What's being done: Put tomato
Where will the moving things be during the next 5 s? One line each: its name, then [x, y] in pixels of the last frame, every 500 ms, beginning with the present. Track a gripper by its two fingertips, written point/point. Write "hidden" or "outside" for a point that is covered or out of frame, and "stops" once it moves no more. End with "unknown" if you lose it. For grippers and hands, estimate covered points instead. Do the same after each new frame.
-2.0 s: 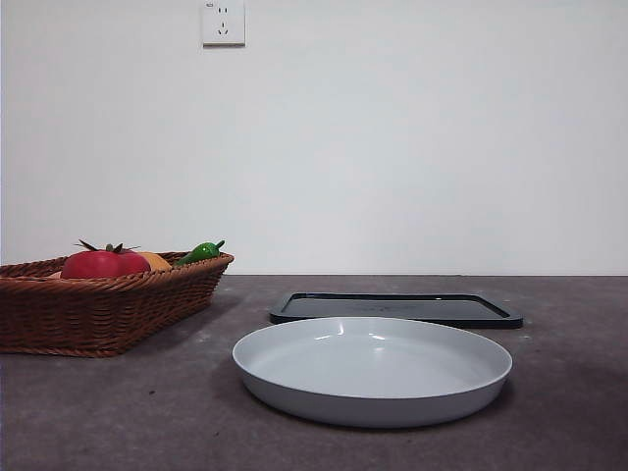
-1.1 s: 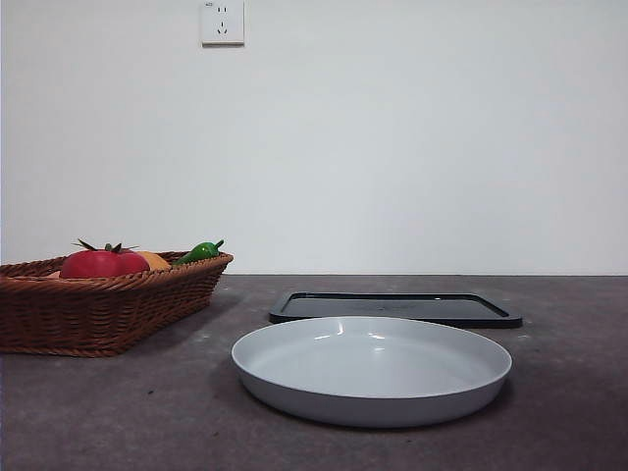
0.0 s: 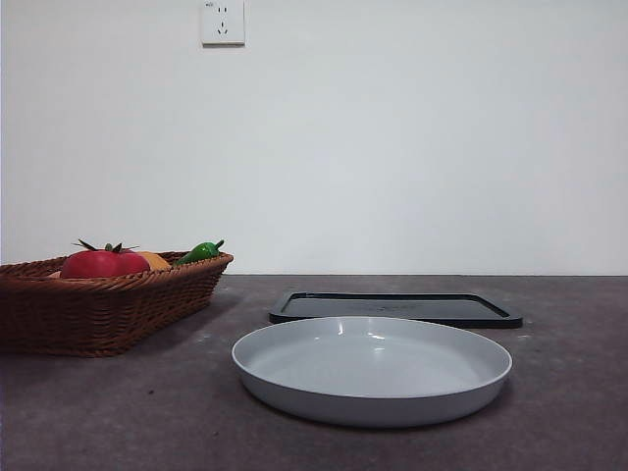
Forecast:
red tomato: [105, 285] [105, 285] [105, 285] [105, 285] [105, 285] [105, 285] [104, 285] [104, 285] [103, 284] [148, 146] [255, 118]
left gripper: outside outside outside outside [41, 159]/[114, 133] [76, 230]/[142, 221] [92, 273]/[155, 271] [97, 281]/[154, 279] [101, 279]/[151, 278] [132, 138]/[185, 132] [235, 120]/[292, 93]

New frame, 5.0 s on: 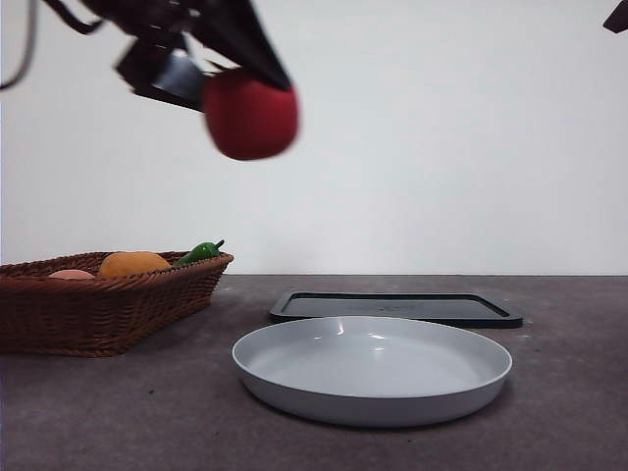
red tomato: [251, 113] [333, 235] [363, 310] [362, 325] [362, 325] [362, 325] [362, 325] [362, 325] [365, 324] [368, 325] [369, 247]
left gripper: [232, 116]/[289, 87] [314, 225]/[377, 212] [344, 294]/[411, 289] [339, 290]/[415, 284] [282, 190]/[353, 158] [98, 119]/[174, 77] [0, 93]/[79, 52] [0, 83]/[77, 41] stops
right gripper: [560, 0]/[607, 28] [560, 0]/[607, 28] [561, 0]/[608, 29] [561, 0]/[608, 29] [561, 0]/[608, 29] [557, 0]/[604, 35] [490, 11]/[543, 75] [366, 148]/[434, 190] [318, 272]/[394, 279] [319, 341]/[397, 322] [325, 265]/[399, 247]

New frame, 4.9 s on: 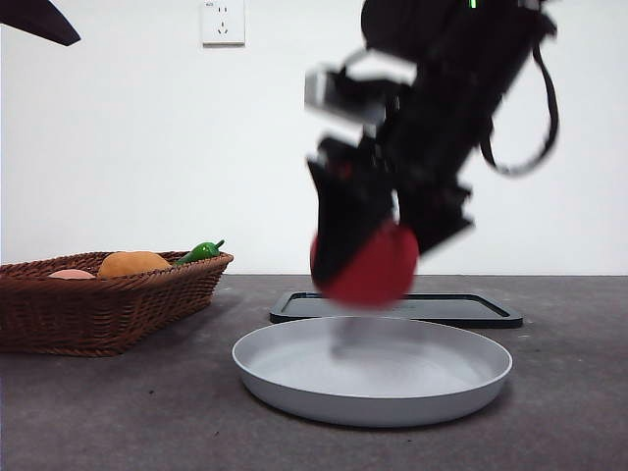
red tomato: [365, 262] [386, 190] [387, 274] [386, 281] stops
right gripper: [318, 283]/[396, 261] [350, 200]/[408, 197] [355, 287]/[407, 278] [356, 280]/[413, 276] [364, 224]/[430, 230] [466, 0]/[510, 20] outside outside outside outside outside

